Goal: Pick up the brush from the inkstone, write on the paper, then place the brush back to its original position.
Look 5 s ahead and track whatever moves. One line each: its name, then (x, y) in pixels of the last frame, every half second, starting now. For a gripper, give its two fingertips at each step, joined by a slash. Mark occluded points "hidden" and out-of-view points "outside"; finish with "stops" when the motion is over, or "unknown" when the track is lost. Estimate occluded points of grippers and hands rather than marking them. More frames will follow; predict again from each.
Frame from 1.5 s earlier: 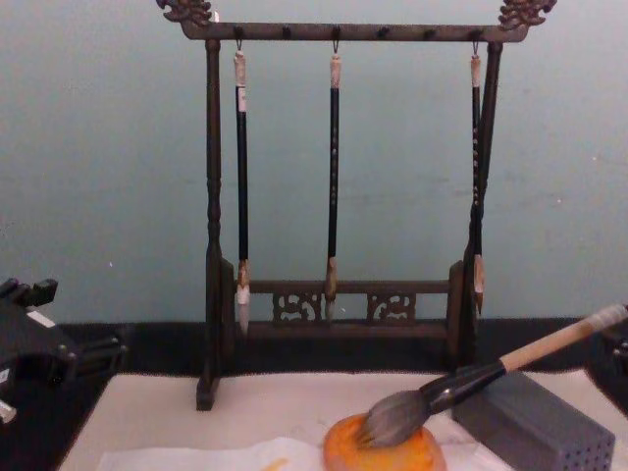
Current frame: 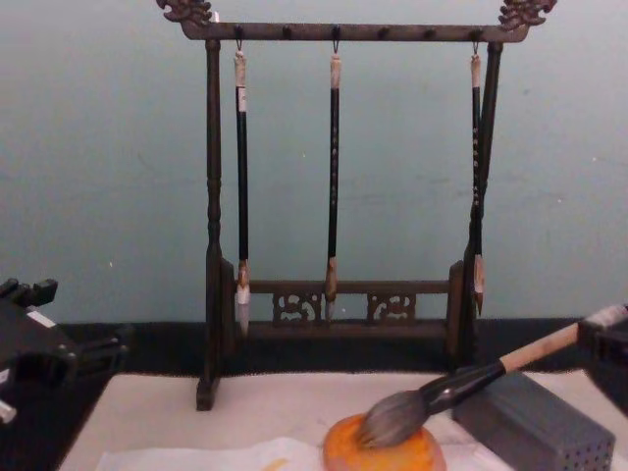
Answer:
robot's right gripper: (583, 326)/outside (586, 317)/outside (571, 319)/(617, 374) (563, 306)/(599, 368) (550, 296)/(584, 359) (549, 296)/(581, 359) (546, 299)/(579, 362) (546, 298)/(579, 360) (550, 308)/(572, 350) (560, 324)/(567, 338) (560, 325)/(567, 337)

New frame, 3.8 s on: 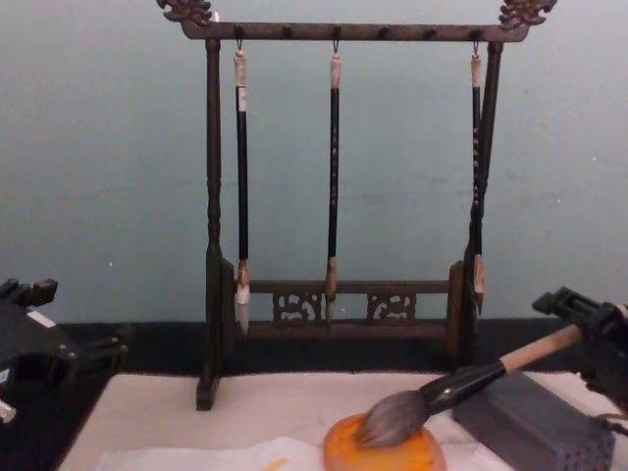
large calligraphy brush with wooden handle: (487, 374) (488, 375) (489, 377) (490, 377) (491, 355) (475, 302) (466, 262) (454, 259) (442, 256) (451, 283) (461, 310)
robot's right gripper: (548, 303)/(575, 356) (556, 318)/(568, 342) (560, 325)/(567, 337) (560, 325)/(567, 337) (564, 297)/(569, 309) (540, 230)/(546, 242) (511, 169)/(520, 176) (477, 164)/(489, 166) (446, 156)/(458, 153) (444, 163)/(455, 159) (460, 191)/(471, 184)

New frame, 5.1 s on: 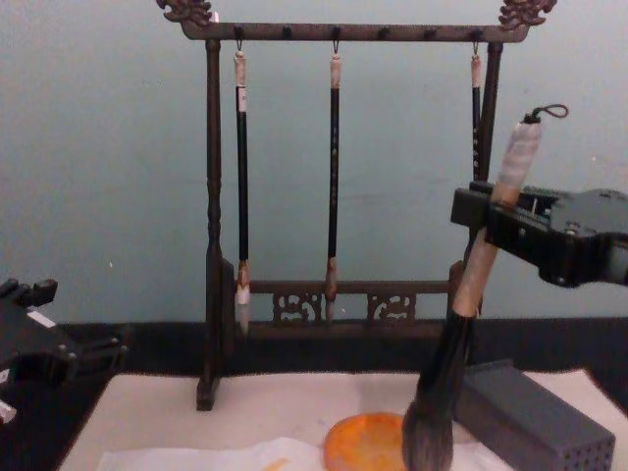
large calligraphy brush with wooden handle: (463, 315) (464, 348) (463, 380) (455, 405) (461, 402) (468, 389) (475, 380) (484, 368) (494, 356) (493, 329) (478, 279)
robot's right gripper: (462, 195)/(473, 188) (465, 215)/(476, 208) (458, 253)/(468, 245) (451, 283)/(461, 275) (459, 282)/(469, 273) (463, 276)/(474, 267) (467, 272)/(478, 263) (475, 267)/(486, 258) (485, 257)/(496, 248) (486, 219)/(498, 210) (487, 149)/(499, 147)

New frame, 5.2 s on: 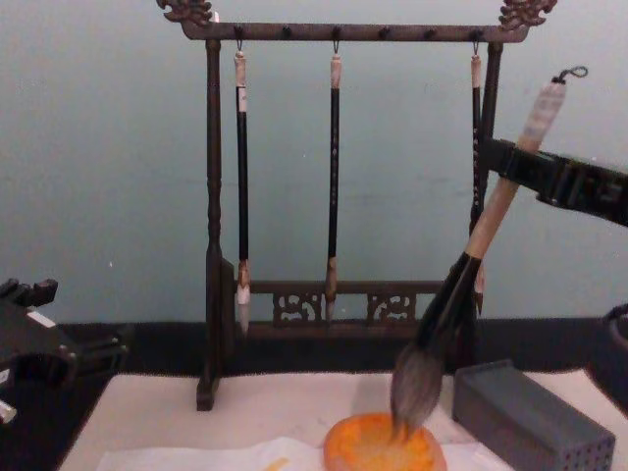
large calligraphy brush with wooden handle: (472, 259) (470, 287) (474, 312) (479, 333) (477, 347) (478, 354) (480, 361) (481, 367) (482, 371) stops
robot's right gripper: (490, 145)/(502, 147) (507, 188)/(516, 196) (538, 236)/(546, 247) (542, 259)/(550, 271) (537, 281)/(545, 293) (540, 288)/(548, 300) (542, 295)/(550, 307) (546, 307)/(553, 319) (547, 307)/(554, 320) (536, 293)/(560, 333) (531, 281)/(568, 346)

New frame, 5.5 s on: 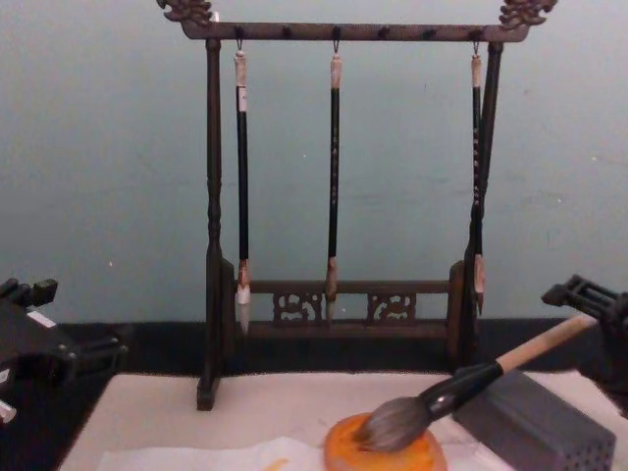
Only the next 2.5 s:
robot's right gripper: (557, 295)/(594, 362) (579, 301)/outside (567, 330)/outside (561, 344)/outside stops

